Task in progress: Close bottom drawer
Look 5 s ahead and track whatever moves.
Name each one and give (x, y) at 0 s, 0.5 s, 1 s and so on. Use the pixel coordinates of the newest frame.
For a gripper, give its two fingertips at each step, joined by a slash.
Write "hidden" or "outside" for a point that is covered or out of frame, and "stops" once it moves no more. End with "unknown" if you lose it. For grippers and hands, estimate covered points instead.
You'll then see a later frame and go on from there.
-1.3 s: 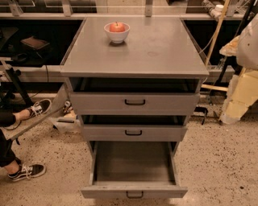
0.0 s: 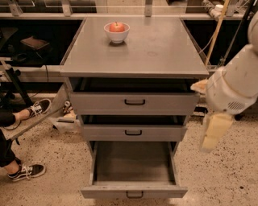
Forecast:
grey drawer with black handle: (134, 169) (134, 169) (134, 169) (134, 169) (134, 169) (134, 169) (134, 169) (134, 169) (134, 168) (134, 162) (134, 158)
robot gripper: (191, 87)/(205, 150) (179, 121)/(190, 171) (166, 154)/(176, 192) (158, 181)/(166, 204) (158, 195)/(164, 204) (157, 195)/(161, 204) (157, 196)/(159, 204) (154, 197)/(154, 204) (153, 194)/(151, 204) (148, 180)/(146, 204) (144, 175)/(142, 204)

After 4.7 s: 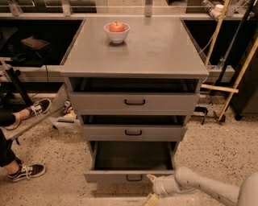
grey drawer with black handle: (134, 159) (134, 157) (134, 155) (134, 155) (134, 154) (133, 154) (133, 153) (134, 153) (134, 153) (134, 149) (133, 146)
robot gripper: (147, 175)/(144, 204) (143, 175)/(140, 204) (139, 175)/(137, 204) (145, 168)/(137, 197) (150, 161)/(138, 188) (152, 163)/(140, 191) (160, 170)/(147, 199) (155, 169)/(141, 194) (150, 169)/(135, 189) (149, 162)/(134, 180) (148, 157)/(133, 171)

